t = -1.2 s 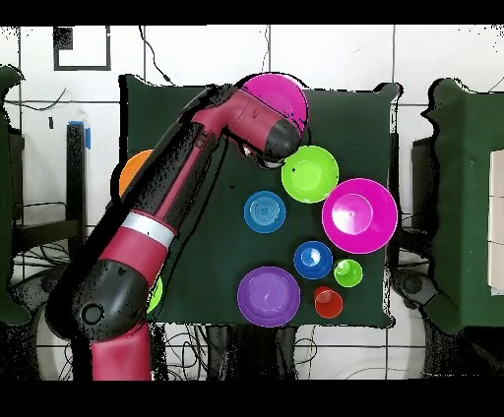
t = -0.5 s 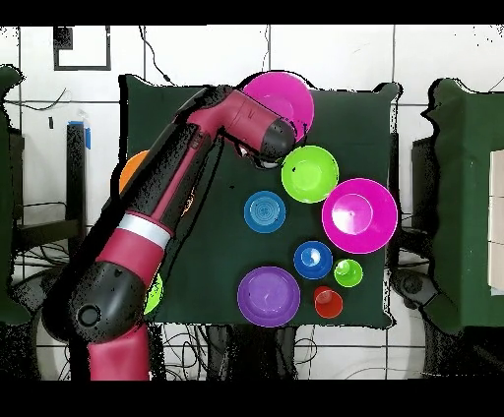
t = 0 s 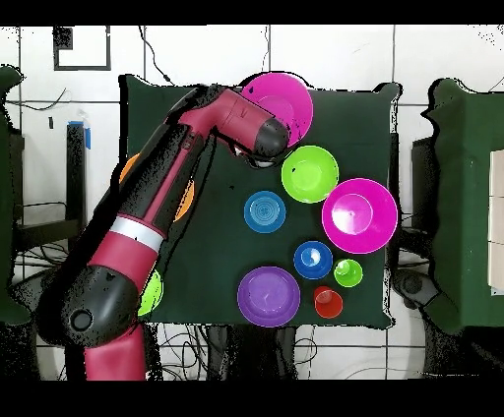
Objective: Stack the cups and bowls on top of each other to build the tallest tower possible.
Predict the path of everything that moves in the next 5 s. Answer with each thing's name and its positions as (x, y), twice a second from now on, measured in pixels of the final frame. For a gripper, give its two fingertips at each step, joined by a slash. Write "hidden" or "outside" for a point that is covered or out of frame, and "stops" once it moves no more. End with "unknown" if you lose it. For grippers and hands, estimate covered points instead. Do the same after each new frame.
large pink bowl: (276, 110) (276, 110) (276, 110) (276, 110) (275, 110) (276, 110) (278, 107) (277, 108) (271, 117) (262, 128) (255, 139)
robot gripper: (263, 138)/(257, 154) (263, 138)/(257, 154) (264, 138)/(258, 153) (265, 139)/(260, 152) (265, 141)/(261, 151) (265, 142)/(263, 148) (267, 139)/(265, 145) (266, 140)/(264, 146) (259, 150)/(257, 155) (250, 161)/(248, 166) (243, 171)/(240, 177)

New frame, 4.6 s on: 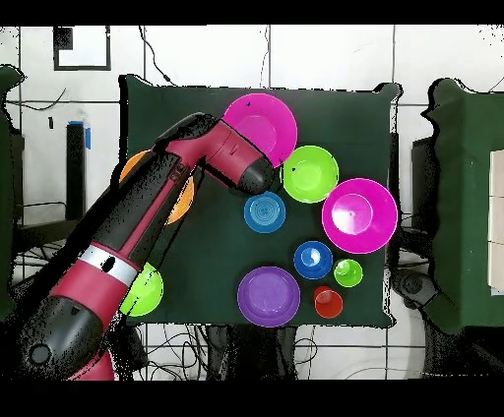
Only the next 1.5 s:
large pink bowl: (260, 131) (253, 141) (249, 150) (246, 156)
robot gripper: (248, 163)/(246, 168) (242, 173)/(239, 179) (237, 182)/(234, 188) (233, 188)/(231, 194)

